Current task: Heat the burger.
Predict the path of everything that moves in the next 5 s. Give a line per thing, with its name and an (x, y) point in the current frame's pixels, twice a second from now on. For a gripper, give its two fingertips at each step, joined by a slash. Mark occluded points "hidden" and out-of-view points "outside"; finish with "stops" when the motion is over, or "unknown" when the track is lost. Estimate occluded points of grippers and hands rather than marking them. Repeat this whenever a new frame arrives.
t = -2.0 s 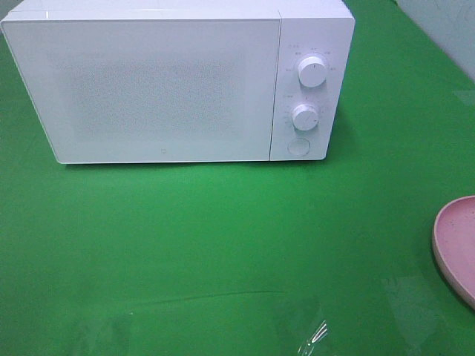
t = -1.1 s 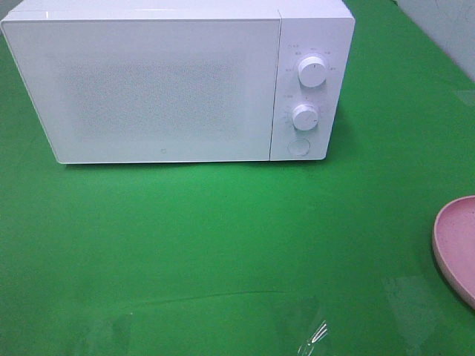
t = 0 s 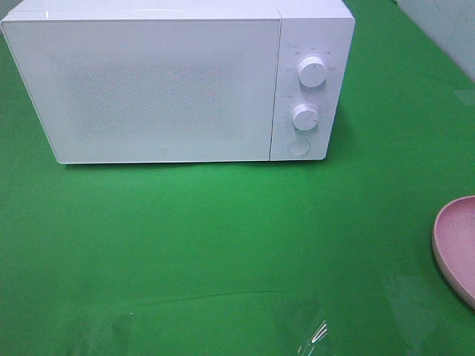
black robot gripper: outside outside outside outside outside (450, 111)/(457, 111) (386, 139)/(393, 140) (351, 147)/(358, 149) (342, 149)/(346, 152) (333, 151)/(335, 156) (327, 150)/(327, 156)

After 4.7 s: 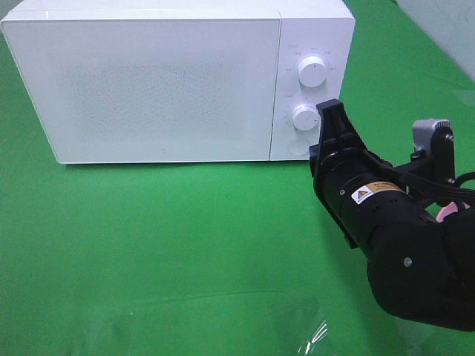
white microwave door: (148, 90) (148, 90) (148, 90) (148, 90) (148, 90) (148, 90) (141, 113) (105, 145) (64, 175) stops
black robot gripper: (330, 151)/(330, 157) (325, 149)/(326, 155) (320, 147)/(321, 153) (315, 146)/(315, 151) (309, 146)/(310, 150) (304, 145)/(304, 149) (300, 144)/(300, 148) (299, 144)/(299, 149) (300, 145)/(300, 150) (293, 152)/(295, 157) (296, 175)/(299, 179)

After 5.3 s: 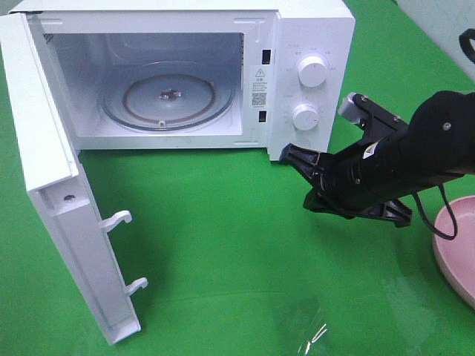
black robot gripper: (308, 200)/(312, 202) (326, 204)/(338, 203) (343, 209)/(364, 204) (393, 222)/(422, 210) (423, 239)/(456, 225) (413, 256)/(450, 237) (413, 265)/(449, 248) (426, 269)/(455, 258) (436, 267)/(451, 260) (444, 271)/(456, 263) (461, 278)/(468, 269)

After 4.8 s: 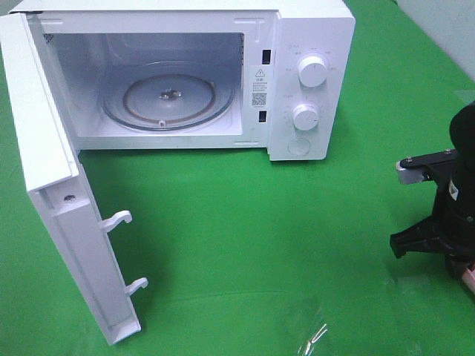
pink plate: (474, 256) hidden hidden hidden (461, 224) (432, 230) (389, 227) (339, 220) (307, 205) (290, 195) (286, 196)
burger: hidden hidden hidden hidden hidden (446, 202) (397, 195) (335, 180) (293, 162) (271, 154) (266, 157)
black robot gripper: (454, 276)/(465, 267) (472, 282)/(474, 273) (470, 288)/(474, 278) (468, 292)/(472, 280) (463, 283)/(466, 268) (452, 263)/(454, 246) (422, 244)/(423, 227) (374, 227)/(373, 209) (341, 199)/(339, 182) (328, 180)/(325, 164) (331, 173)/(328, 158)

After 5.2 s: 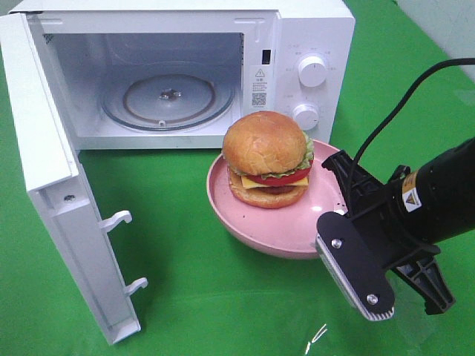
pink plate: (286, 198) (278, 203) (262, 179) (228, 167) (210, 156) (190, 147) (175, 131) (167, 124) (168, 111) (163, 101) (169, 98)
burger: (268, 159) (254, 167) (241, 145) (209, 134) (194, 124) (176, 115) (163, 96) (156, 91) (156, 79) (150, 70) (157, 68)
black robot gripper: (334, 171)/(332, 156) (324, 177)/(321, 162) (307, 150)/(304, 136) (266, 131)/(263, 117) (246, 116)/(243, 104) (221, 106)/(219, 93) (205, 88)/(203, 76) (192, 85)/(190, 73) (185, 81)/(183, 70) (179, 78)/(177, 67) (185, 78)/(183, 67)

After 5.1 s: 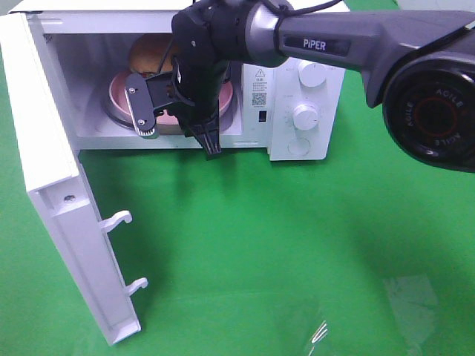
black robot gripper: (187, 78)/(185, 67) (186, 81)/(184, 69) (188, 85)/(185, 67) (190, 89)/(187, 63) (193, 93)/(189, 59) (210, 95)/(205, 52) (253, 100)/(257, 46) (307, 121)/(323, 62) (338, 141)/(360, 85) outside outside

